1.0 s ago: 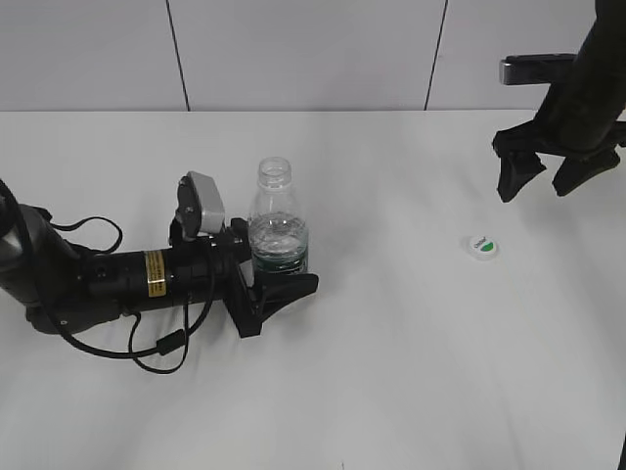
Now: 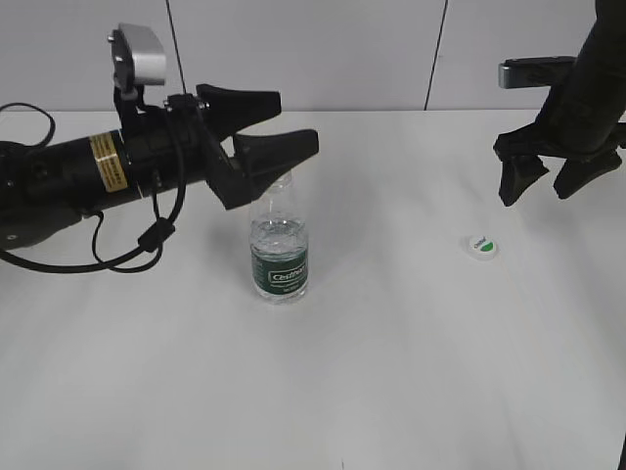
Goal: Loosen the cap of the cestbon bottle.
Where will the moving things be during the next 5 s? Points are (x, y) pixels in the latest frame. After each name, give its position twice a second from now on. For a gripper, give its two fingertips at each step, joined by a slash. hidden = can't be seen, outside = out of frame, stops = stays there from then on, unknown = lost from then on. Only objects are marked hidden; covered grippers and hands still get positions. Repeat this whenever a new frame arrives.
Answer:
robot's left gripper: (288, 108)/(313, 136) (183, 19)/(225, 22) (72, 92)/(123, 92) (34, 100)/(89, 97) (22, 102)/(78, 98) outside/(40, 93) outside outside stops
robot's right gripper: (508, 202)/(553, 194) (508, 201)/(554, 194) (506, 210)/(552, 205) (533, 180)/(583, 177) (545, 166)/(597, 163) (545, 165)/(596, 162) (542, 160)/(593, 157) (541, 153)/(592, 150) (540, 151)/(591, 148) (546, 137)/(598, 135) (597, 95)/outside

